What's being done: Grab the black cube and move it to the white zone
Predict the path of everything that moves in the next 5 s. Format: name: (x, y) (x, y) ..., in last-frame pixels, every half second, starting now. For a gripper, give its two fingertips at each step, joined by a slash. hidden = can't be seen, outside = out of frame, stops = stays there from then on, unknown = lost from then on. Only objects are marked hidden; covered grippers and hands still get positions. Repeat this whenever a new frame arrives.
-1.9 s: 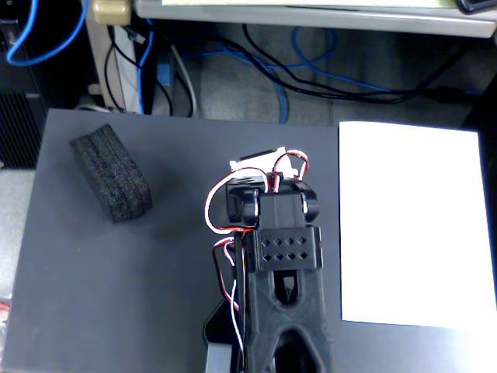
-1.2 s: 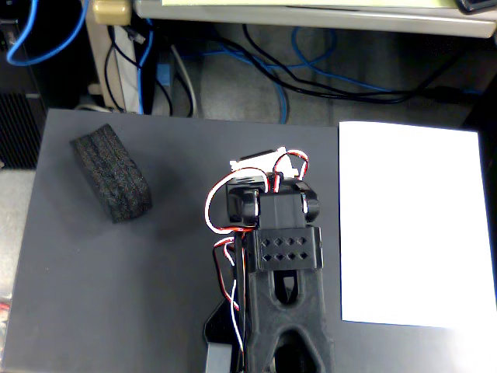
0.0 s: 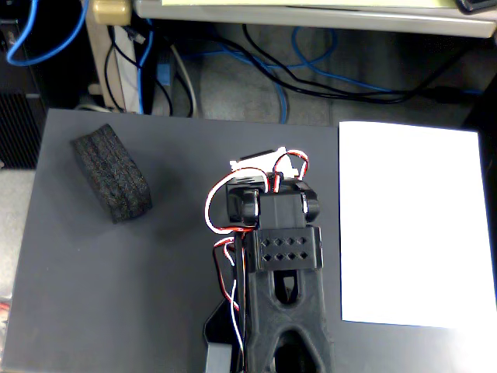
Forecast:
black foam block: (111, 173) (111, 173) (111, 173) (111, 173) (111, 173) (111, 173) (117, 169) (127, 153) (137, 106) hidden hidden
white robot gripper: (255, 180)/(261, 190) (254, 161)/(260, 171) (209, 157)/(217, 160) (163, 153)/(175, 149) (104, 180)/(141, 150) (81, 191)/(140, 147) (98, 187)/(149, 149) (117, 177)/(155, 147) (150, 115)/(207, 104) (327, 86)/(379, 101) (365, 135)/(409, 159)

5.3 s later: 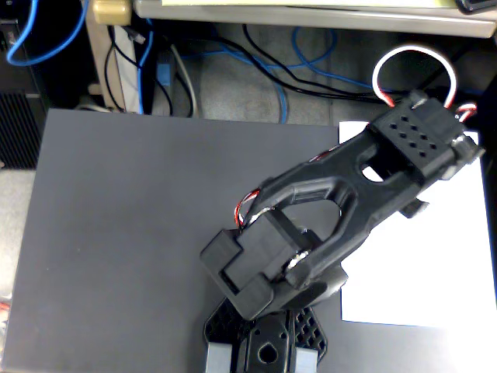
black foam block: (408, 172) (412, 183) (412, 196) (410, 202) stops
white robot gripper: (388, 165)/(428, 194) (386, 169)/(432, 195) (379, 162)/(436, 189) (319, 118)/(358, 130) (267, 127)/(287, 127) (241, 184)/(256, 181) (233, 150)/(242, 155) (223, 114)/(230, 126) (225, 126)/(231, 138) (224, 127)/(231, 138) (239, 146)/(246, 157)

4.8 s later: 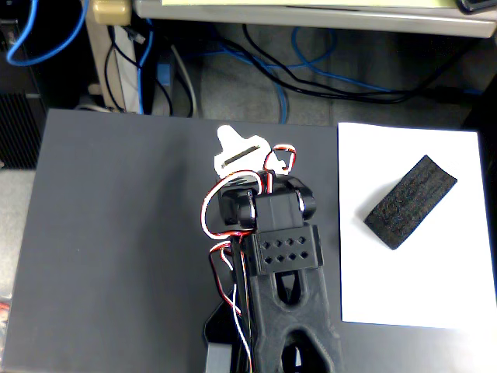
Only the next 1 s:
white robot gripper: (224, 127)/(231, 138) (262, 176)/(269, 185) (262, 176)/(269, 185)

